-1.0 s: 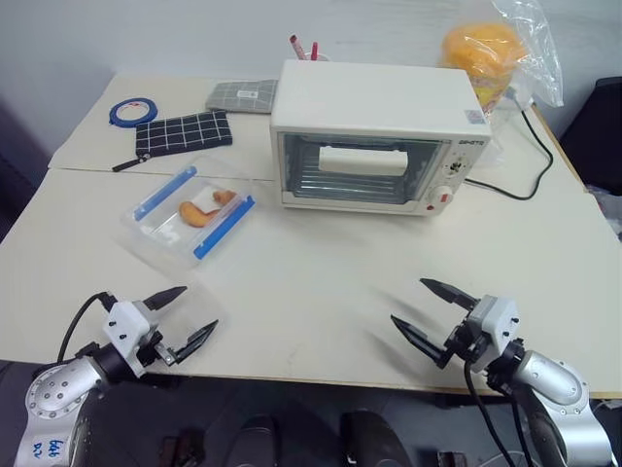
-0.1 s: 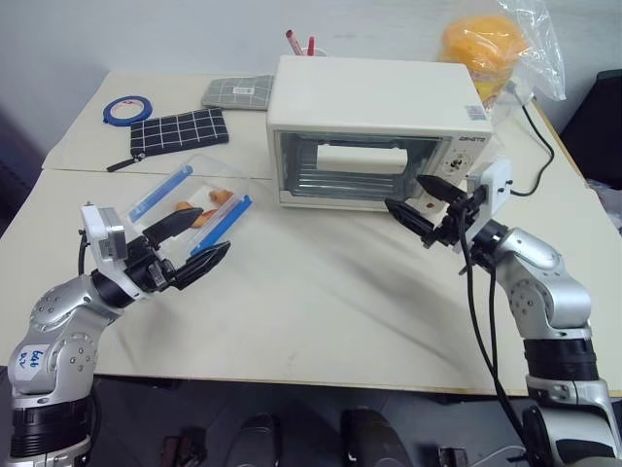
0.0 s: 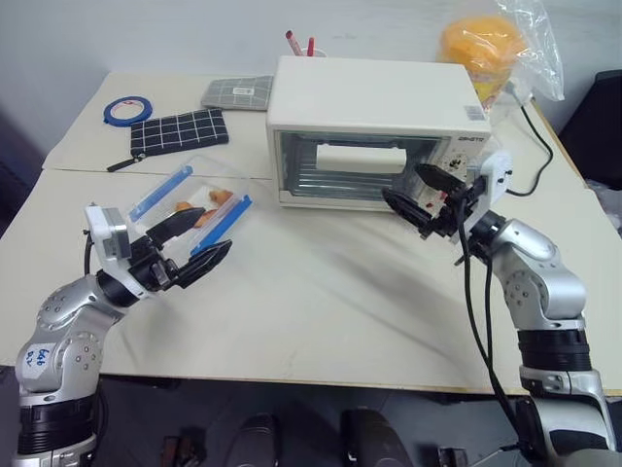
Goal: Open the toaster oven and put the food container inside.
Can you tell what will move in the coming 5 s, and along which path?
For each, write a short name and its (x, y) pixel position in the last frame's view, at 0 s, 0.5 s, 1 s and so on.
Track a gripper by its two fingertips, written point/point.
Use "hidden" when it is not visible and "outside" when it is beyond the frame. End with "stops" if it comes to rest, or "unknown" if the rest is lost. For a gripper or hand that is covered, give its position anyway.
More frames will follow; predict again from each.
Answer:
clear plastic food container with blue clips: (187, 213) (187, 213) (187, 213) (187, 213) (187, 213) (187, 213) (187, 213) (187, 213) (187, 213) (185, 236) (191, 209)
glass toaster oven door with white handle: (358, 170) (355, 190) (353, 210) (351, 220) (348, 231) (346, 242) (345, 244) (345, 244) (345, 244) (345, 244) (356, 245)
left gripper: (205, 209)/(232, 241) (242, 184)/(257, 205) (278, 160)/(283, 168) (262, 185)/(269, 195) (216, 209)/(230, 226) (169, 233)/(191, 257) (51, 278)/(93, 284) (147, 237)/(148, 242) (163, 232)/(162, 236) (142, 236)/(142, 239) (146, 191)/(146, 195)
right gripper: (415, 166)/(382, 191) (405, 196)/(373, 227) (395, 225)/(363, 263) (391, 232)/(361, 274) (390, 234)/(362, 279) (389, 237)/(364, 284) (368, 247)/(351, 299) (375, 245)/(359, 298) (379, 244)/(360, 296) (381, 245)/(361, 296) (411, 250)/(386, 296)

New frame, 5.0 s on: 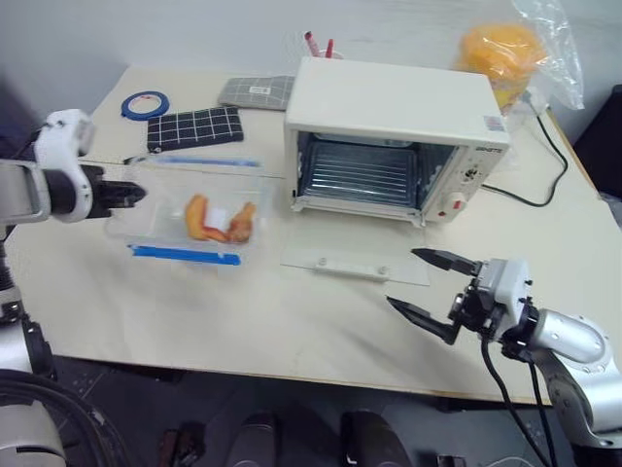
clear plastic food container with blue clips: (191, 209) (262, 225) (315, 233) (347, 237) (347, 237) (356, 216) (365, 184) (364, 169) (359, 168) (355, 168) (352, 168)
glass toaster oven door with white handle: (356, 245) (356, 245) (356, 245) (356, 245) (356, 245) (356, 245) (356, 245) (356, 245) (354, 240) (352, 231) (354, 205)
left gripper: (146, 191)/(146, 195) (224, 197)/(224, 201) (282, 197)/(282, 202) (314, 199)/(314, 204) (266, 244)/(266, 249) (296, 243)/(296, 247) (321, 210)/(320, 215) (313, 186)/(314, 190) (281, 194)/(286, 206) (248, 203)/(259, 230) (223, 209)/(240, 246)
right gripper: (411, 250)/(386, 296) (430, 257)/(399, 301) (441, 261)/(406, 303) (442, 271)/(409, 306) (390, 312)/(383, 321) (378, 269)/(377, 273) (393, 213)/(392, 217) (386, 187)/(385, 191) (390, 209)/(389, 213) (405, 223)/(404, 227) (421, 211)/(419, 215)

